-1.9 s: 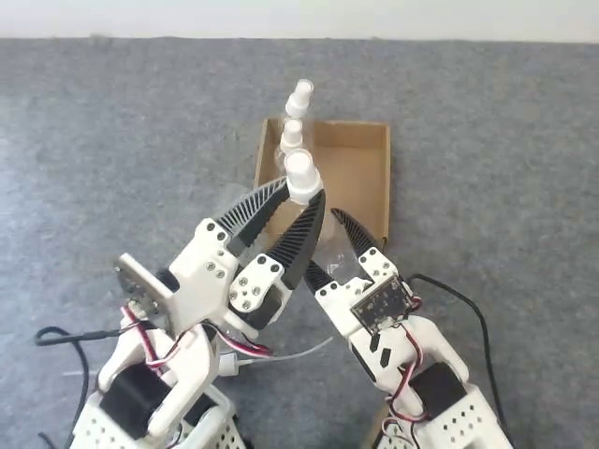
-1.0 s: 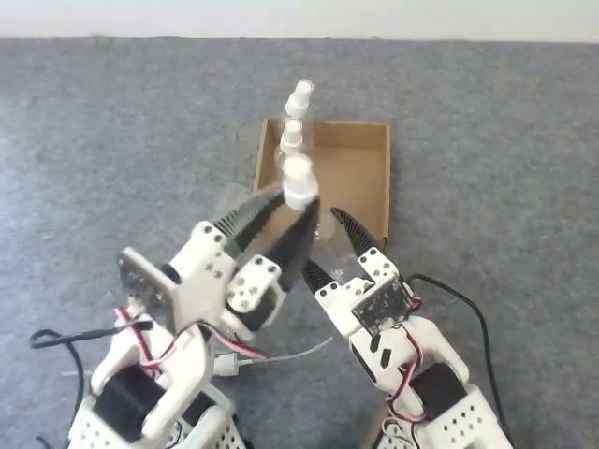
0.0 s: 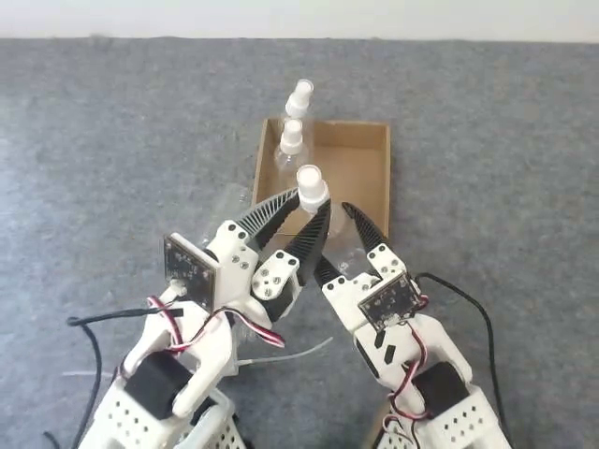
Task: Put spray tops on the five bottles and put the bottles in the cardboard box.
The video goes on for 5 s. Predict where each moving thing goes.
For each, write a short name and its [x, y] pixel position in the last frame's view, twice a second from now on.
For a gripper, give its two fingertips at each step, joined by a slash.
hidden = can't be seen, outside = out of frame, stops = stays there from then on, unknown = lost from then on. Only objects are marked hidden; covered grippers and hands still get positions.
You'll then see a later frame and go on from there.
white spray top: [312, 189] [312, 189] [315, 190] [315, 191] [289, 183] [281, 178] [286, 176] [289, 184] [290, 194] [292, 205] [285, 214]
clear plastic bottle: [341, 244] [341, 244] [341, 243] [342, 242] [342, 241] [342, 241] [345, 238] [340, 241] [333, 245] [326, 249] [321, 252]
left gripper: [300, 188]/[330, 198] [300, 188]/[331, 198] [303, 188]/[333, 199] [303, 189]/[333, 200] [310, 194]/[340, 208] [308, 197]/[339, 213] [258, 191]/[292, 204] [241, 187]/[280, 198] [235, 185]/[278, 194] [229, 183]/[277, 189] [256, 194]/[287, 200]
right gripper: [302, 232]/[342, 203] [302, 231]/[342, 203] [303, 229]/[342, 201] [303, 227]/[343, 199] [303, 226]/[343, 198] [303, 226]/[343, 198] [308, 223]/[349, 197] [303, 226]/[343, 198] [294, 229]/[333, 199] [285, 233]/[324, 201] [277, 243]/[315, 209]

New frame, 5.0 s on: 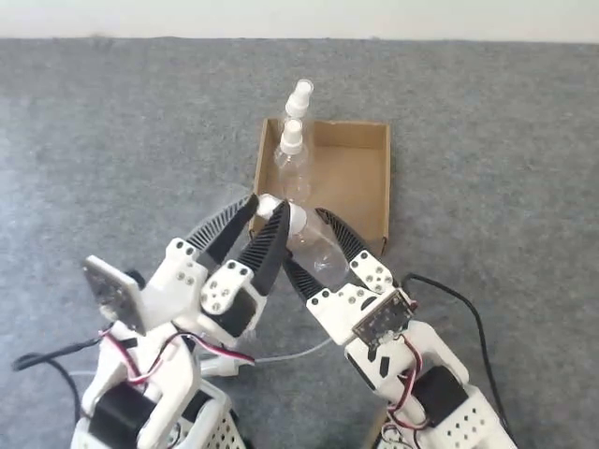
white spray top: [285, 214] [285, 219] [325, 191] [386, 161] [404, 149] [391, 155] [379, 166] [368, 178] [359, 194] [360, 194] [375, 178]
clear plastic bottle: [321, 252] [325, 257] [356, 237] [395, 217] [397, 204] [381, 201] [368, 203] [353, 205] [332, 205] [332, 206] [358, 186]
left gripper: [256, 194]/[287, 200] [284, 207]/[312, 218] [284, 207]/[319, 224] [288, 210]/[329, 232] [293, 210]/[334, 232] [295, 207]/[335, 229] [295, 205]/[334, 227] [297, 205]/[334, 227] [302, 211]/[338, 235] [299, 213]/[336, 237] [286, 212]/[327, 236]
right gripper: [277, 243]/[315, 209] [282, 249]/[316, 214] [318, 221]/[358, 195] [362, 189]/[409, 175] [370, 177]/[424, 165] [355, 182]/[412, 164] [343, 190]/[398, 165] [330, 197]/[384, 168] [316, 207]/[369, 176] [316, 208]/[376, 180] [338, 185]/[392, 163]

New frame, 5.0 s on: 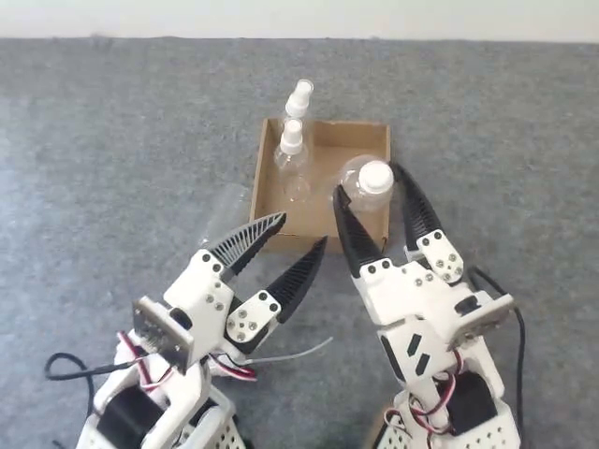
white spray top: [375, 178] [373, 155] [371, 133] [369, 114] [365, 106] [361, 99] [358, 98] [355, 97] [358, 96] [356, 95] [353, 95]
clear plastic bottle: [358, 186] [363, 176] [368, 165] [371, 156] [368, 150] [366, 145] [363, 143] [359, 141] stops
right gripper: [338, 185]/[392, 163] [341, 167]/[392, 148] [344, 149]/[392, 133] [346, 133]/[391, 121] [344, 126]/[387, 117] [342, 120]/[382, 113] [341, 120]/[380, 114] [338, 118]/[375, 112] stops

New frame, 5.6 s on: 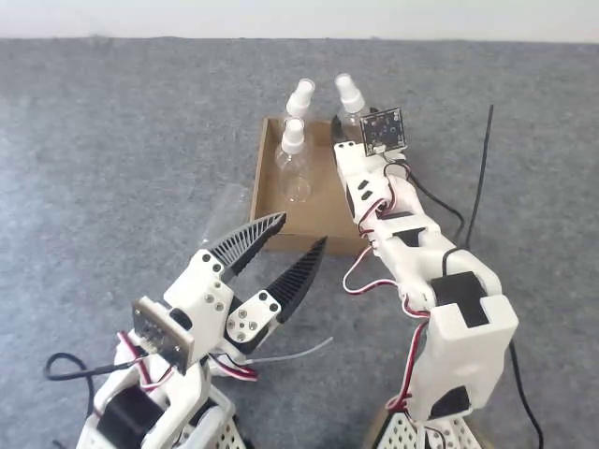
white spray top: [349, 94] [356, 94] [373, 102] [369, 98] stops
left gripper: [286, 212]/[327, 236] [286, 212]/[327, 236] [286, 212]/[327, 236] [286, 212]/[327, 236] [285, 212]/[325, 235] [266, 204]/[307, 223] [200, 195]/[241, 202] [120, 202]/[161, 193] [94, 219]/[130, 204] [74, 232]/[109, 214] [56, 243]/[89, 221]
right gripper: [335, 116]/[373, 108] [338, 115]/[377, 110] [344, 135]/[393, 129] [346, 137]/[395, 132] [349, 140]/[397, 135] [358, 145]/[404, 140] [375, 154]/[418, 151] [386, 161]/[425, 160] [391, 163]/[428, 161] [391, 166]/[422, 164] [392, 174]/[417, 171]

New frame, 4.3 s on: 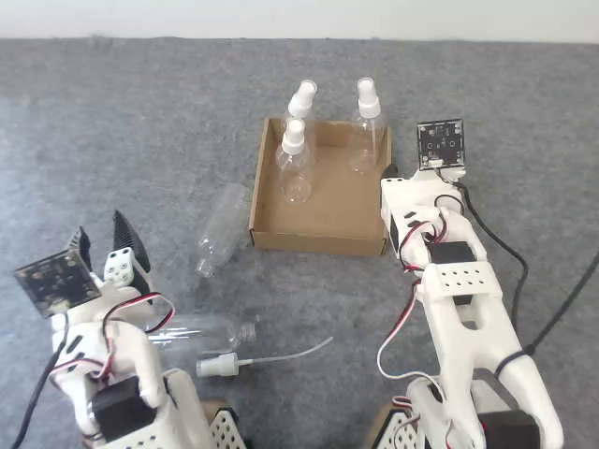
left gripper: [81, 226]/[116, 210] [64, 240]/[98, 220] [44, 247]/[76, 224] [32, 250]/[64, 225] [24, 253]/[54, 227] stops
right gripper: [392, 164]/[426, 163] [390, 168]/[416, 166] [395, 183]/[420, 180] [353, 219]/[378, 210] [299, 253]/[324, 238] [229, 257]/[257, 238] [195, 251]/[237, 228] [190, 235]/[245, 226] [190, 232]/[245, 229] [191, 233]/[243, 232] [191, 232]/[240, 232]

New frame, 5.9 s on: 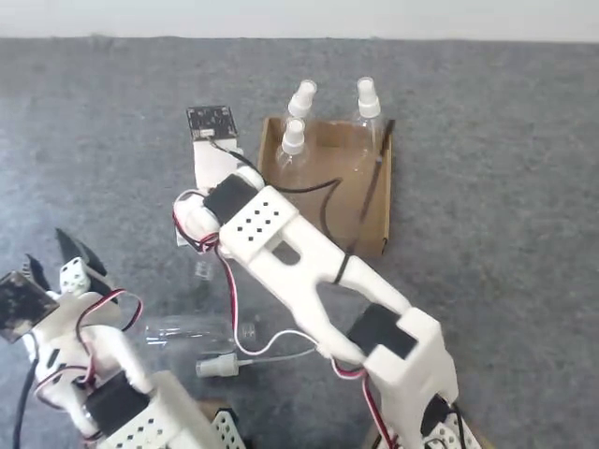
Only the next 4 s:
clear plastic bottle: [212, 224] [225, 212] [277, 191] [377, 207] [427, 225] [443, 243] [459, 262] [452, 287] [444, 290]
right gripper: [191, 231]/[236, 231] [200, 226]/[249, 228] [250, 205]/[302, 211] [346, 214]/[395, 236] [398, 225]/[440, 254] [419, 238]/[455, 268] [441, 252]/[470, 282] [444, 254]/[474, 288] [443, 253]/[475, 288]

